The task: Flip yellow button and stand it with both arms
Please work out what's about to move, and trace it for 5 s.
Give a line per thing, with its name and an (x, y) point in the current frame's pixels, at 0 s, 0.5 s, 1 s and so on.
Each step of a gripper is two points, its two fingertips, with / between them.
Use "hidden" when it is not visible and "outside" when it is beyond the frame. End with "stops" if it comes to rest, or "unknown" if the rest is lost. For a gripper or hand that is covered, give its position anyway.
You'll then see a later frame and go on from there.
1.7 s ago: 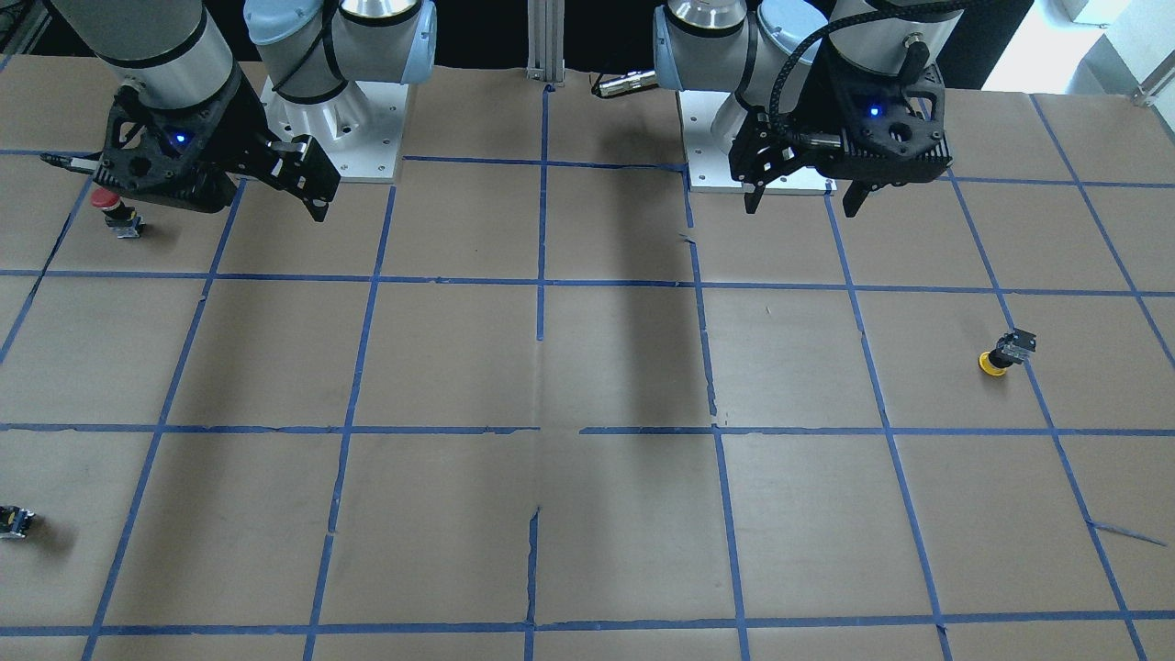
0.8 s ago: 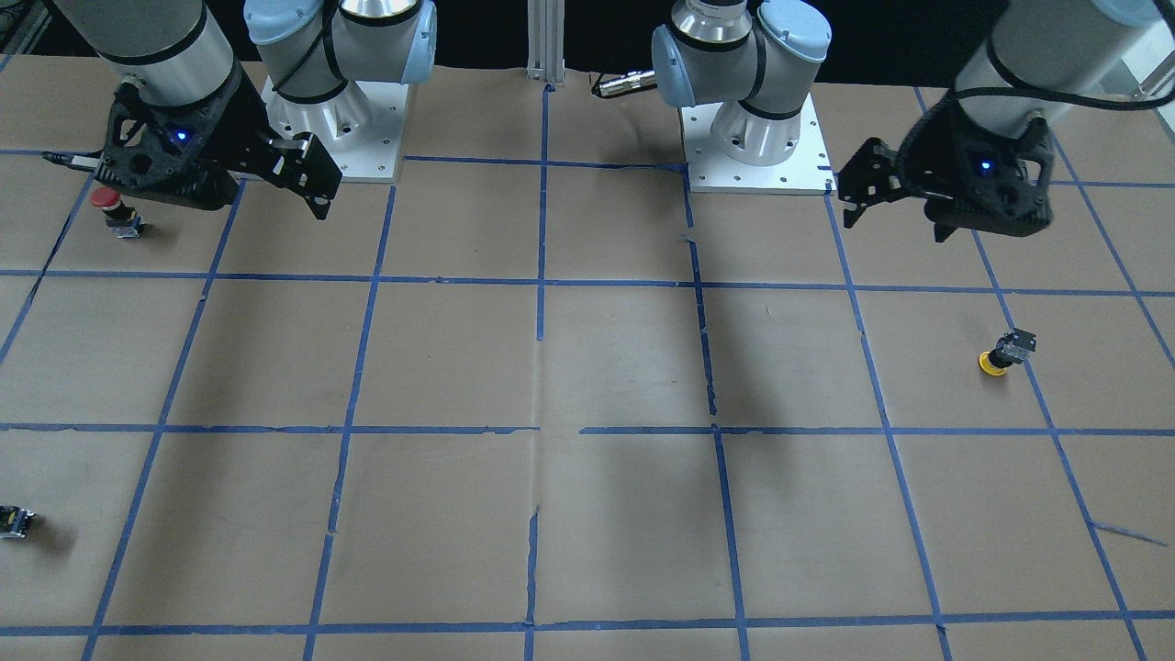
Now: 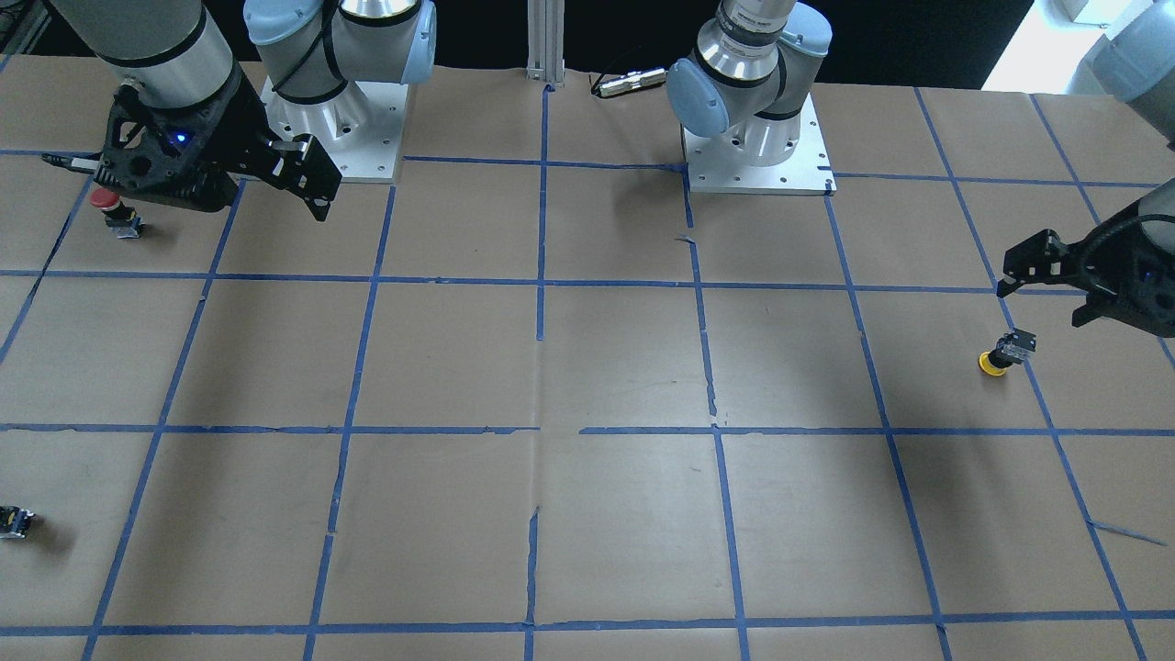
yellow push button: (1006, 353) (1006, 353) (1006, 353) (1006, 353) (1006, 353) (906, 321) (788, 285) (670, 248) (590, 204) (527, 163) (516, 147)
robot's left gripper: (1071, 320)/(1001, 294) (1084, 357)/(1019, 330) (1053, 357)/(992, 332) (1039, 357)/(988, 336) (1025, 352)/(999, 341) (1027, 328)/(999, 315) (891, 295)/(866, 279) (698, 254)/(674, 234) (588, 197)/(567, 167) (552, 169)/(538, 135) (541, 160)/(530, 124)
robot's right gripper: (324, 215)/(240, 200) (325, 215)/(241, 201) (324, 216)/(240, 201) (323, 216)/(239, 201) (324, 215)/(240, 200) (323, 214)/(239, 199) (323, 214)/(242, 193) (398, 214)/(347, 179) (439, 203)/(411, 160) (434, 183)/(429, 138) (448, 163)/(449, 124)

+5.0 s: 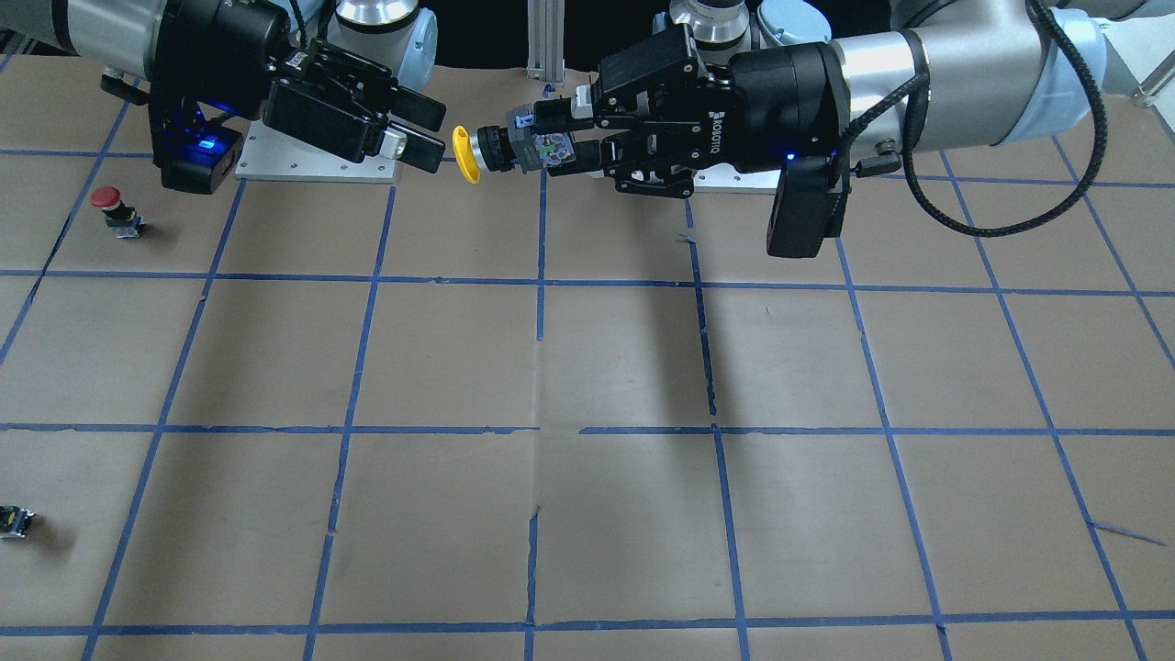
yellow push button: (516, 147) (516, 147) (516, 147) (516, 147) (516, 147) (516, 147) (516, 138) (448, 192) (374, 252) (291, 293) (197, 309)
robot's left gripper: (541, 160)/(530, 124) (541, 162)/(530, 126) (541, 158)/(529, 122) (542, 159)/(531, 122) (543, 160)/(531, 123) (543, 159)/(531, 122) (551, 166)/(532, 108) (569, 178)/(543, 97) (625, 216)/(577, 158) (744, 242)/(670, 211) (816, 268)/(726, 252)
robot's right gripper: (448, 162)/(449, 124) (451, 187)/(457, 145) (452, 199)/(462, 149) (465, 206)/(475, 156) (489, 199)/(493, 150) (501, 191)/(503, 159) (503, 182)/(506, 158) (473, 200)/(479, 175) (340, 283)/(352, 262) (287, 327)/(279, 313) (199, 335)/(180, 321)

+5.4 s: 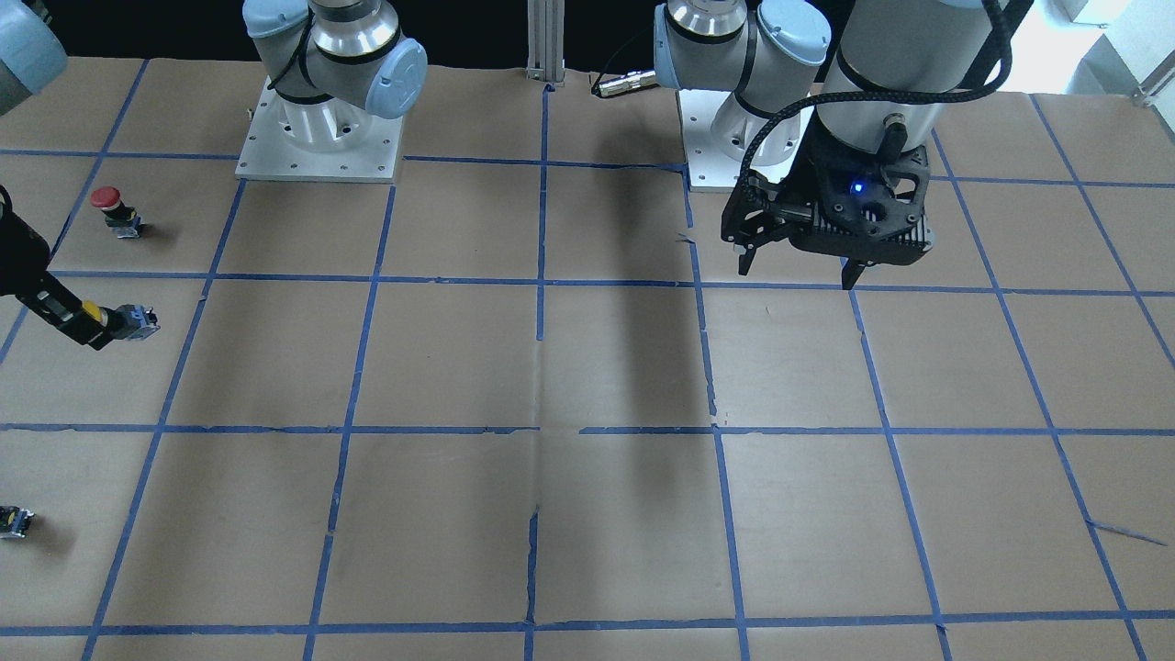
yellow push button: (121, 321) (72, 340) stops
robot's right gripper: (108, 343)/(89, 324) (44, 358)/(29, 333) (25, 377)/(15, 350) (37, 374)/(28, 348) (49, 368)/(41, 342) (44, 362)/(36, 335) (42, 367)/(26, 318) (16, 360)/outside (37, 335)/outside (167, 277)/(98, 235) (297, 241)/(219, 219)

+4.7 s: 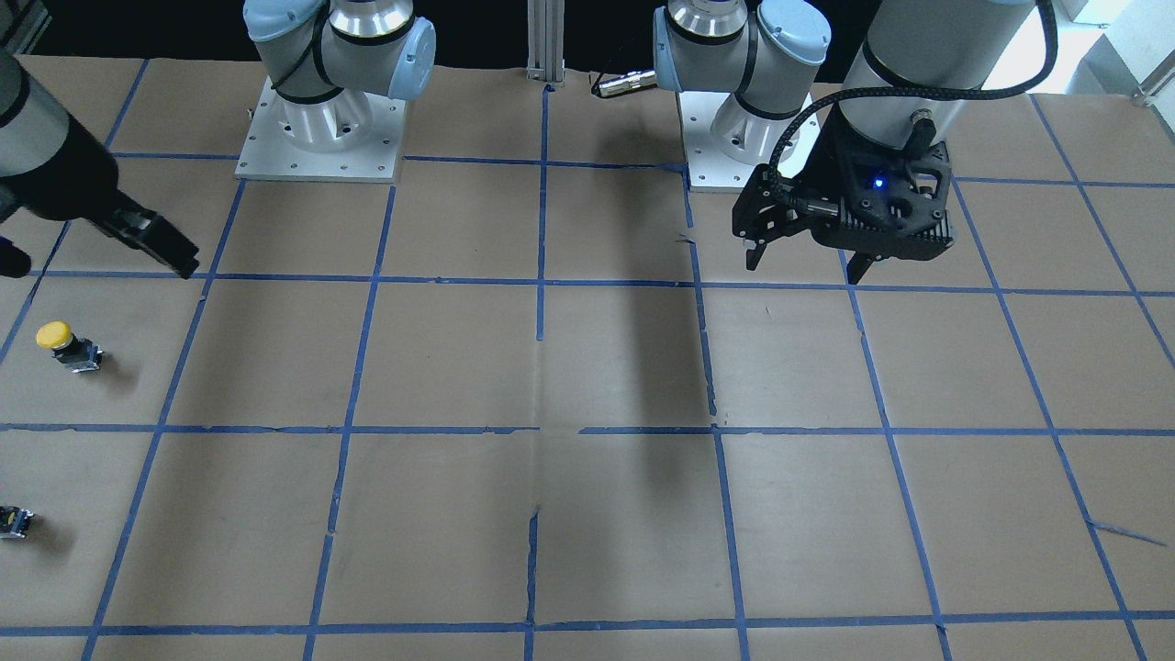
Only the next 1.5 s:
robot's right gripper: (236, 262)/(165, 230) (314, 232)/(232, 212) stops

